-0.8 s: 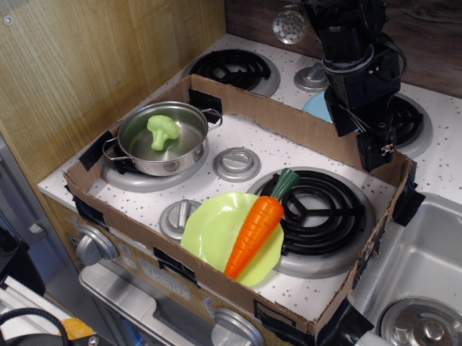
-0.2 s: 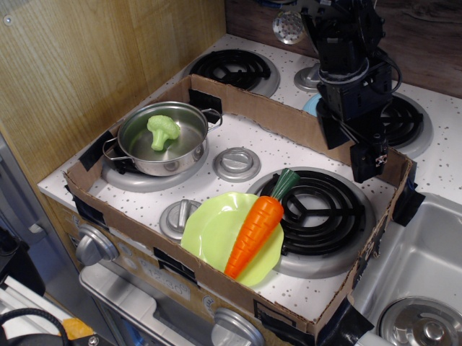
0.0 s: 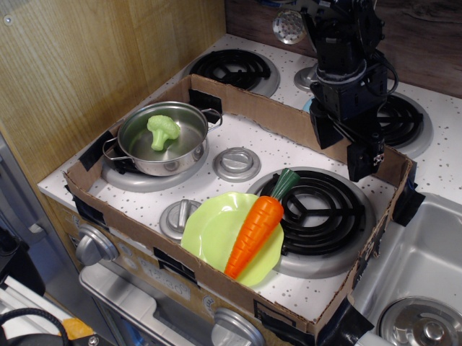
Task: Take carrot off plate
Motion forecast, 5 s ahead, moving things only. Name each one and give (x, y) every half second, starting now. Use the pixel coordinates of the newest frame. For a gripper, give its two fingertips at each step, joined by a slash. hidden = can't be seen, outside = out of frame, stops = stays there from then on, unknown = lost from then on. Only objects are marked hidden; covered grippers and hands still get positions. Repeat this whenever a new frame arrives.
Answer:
orange toy carrot: (259, 223) (259, 223) (259, 223) (259, 223) (259, 223) (259, 223) (257, 224) (260, 209) (268, 183) (298, 162) (302, 162)
black robot gripper: (323, 149)/(354, 181) (301, 134)/(347, 157) (280, 137)/(335, 155) (261, 167)/(317, 187) (241, 198)/(299, 219) (232, 217)/(290, 238) (231, 227)/(282, 244) (239, 214)/(280, 226) (250, 187)/(288, 196) (280, 169)/(320, 171) (285, 173)/(324, 168)

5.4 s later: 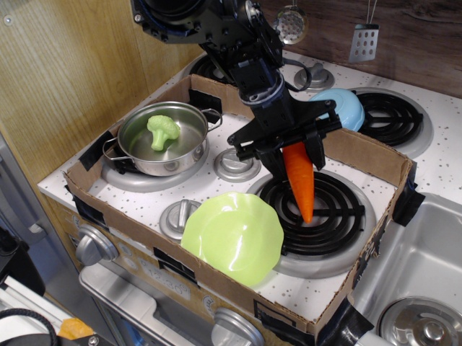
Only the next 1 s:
orange toy carrot: (297, 165) (307, 178) (312, 189)
black robot gripper: (281, 178)/(319, 169) (291, 191)/(330, 180) (292, 202)/(337, 191)

